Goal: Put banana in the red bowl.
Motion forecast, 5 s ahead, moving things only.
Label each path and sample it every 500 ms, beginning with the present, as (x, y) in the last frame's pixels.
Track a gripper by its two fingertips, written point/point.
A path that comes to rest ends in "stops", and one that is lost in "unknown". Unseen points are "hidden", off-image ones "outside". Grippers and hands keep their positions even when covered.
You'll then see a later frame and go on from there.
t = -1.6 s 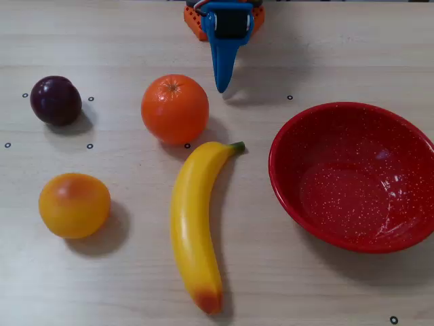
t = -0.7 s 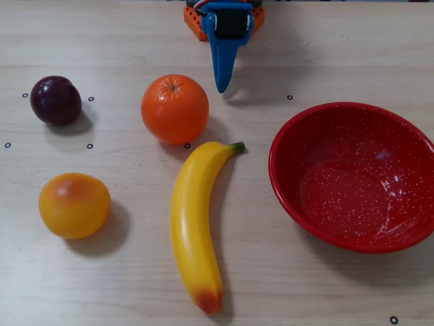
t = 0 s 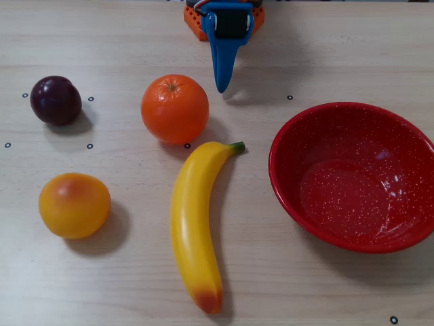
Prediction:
blue robot gripper: (221, 92)/(222, 91) (221, 92)/(222, 91) (222, 92)/(224, 91) (226, 92)/(228, 92) (227, 82)/(230, 83) (221, 68)/(224, 69) (210, 56)/(214, 57) (192, 67)/(197, 68) (166, 111)/(183, 117) (160, 151)/(215, 165) (157, 172)/(228, 177)

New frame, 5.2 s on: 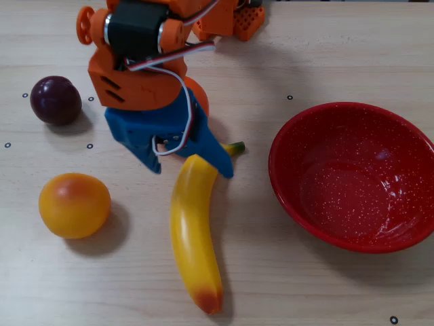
yellow banana: (195, 223) (195, 223) (195, 223) (196, 222) (198, 222) (204, 224) (205, 228) (202, 230) (199, 217) (196, 190) (193, 156)
blue robot gripper: (158, 173)/(229, 177) (160, 187)/(224, 192) (169, 201)/(233, 203) (171, 201)/(225, 204) (173, 200)/(218, 205) (181, 200)/(224, 207) (183, 203)/(226, 213) (181, 204)/(224, 216) (178, 193)/(224, 208) (175, 167)/(224, 184) (173, 133)/(223, 154)

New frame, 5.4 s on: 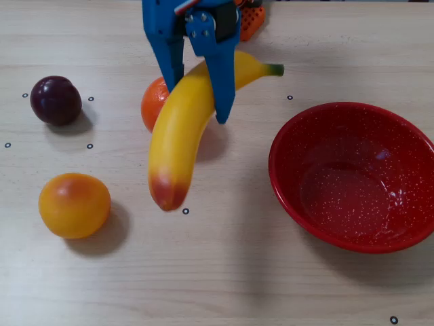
yellow banana: (191, 114) (249, 111) (317, 122) (369, 141) (379, 164) (372, 176) (364, 179) (360, 182) (360, 186) stops
blue robot gripper: (172, 94)/(221, 123) (223, 95)/(276, 116) (284, 106)/(340, 114) (330, 124)/(387, 123) (341, 146)/(395, 145) (335, 160)/(388, 159) (326, 163)/(384, 158) (325, 162)/(388, 158) (333, 155)/(364, 153) (299, 127)/(306, 127) (263, 104)/(268, 104)

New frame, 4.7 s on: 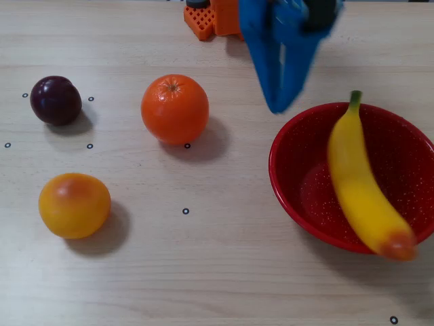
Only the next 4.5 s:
blue robot gripper: (274, 112)/(280, 112) (255, 98)/(259, 98) (236, 84)/(239, 84) (217, 71)/(218, 71) (218, 88)/(218, 88) (218, 92)/(219, 92) (219, 92)/(220, 92) (223, 92)/(224, 92) stops

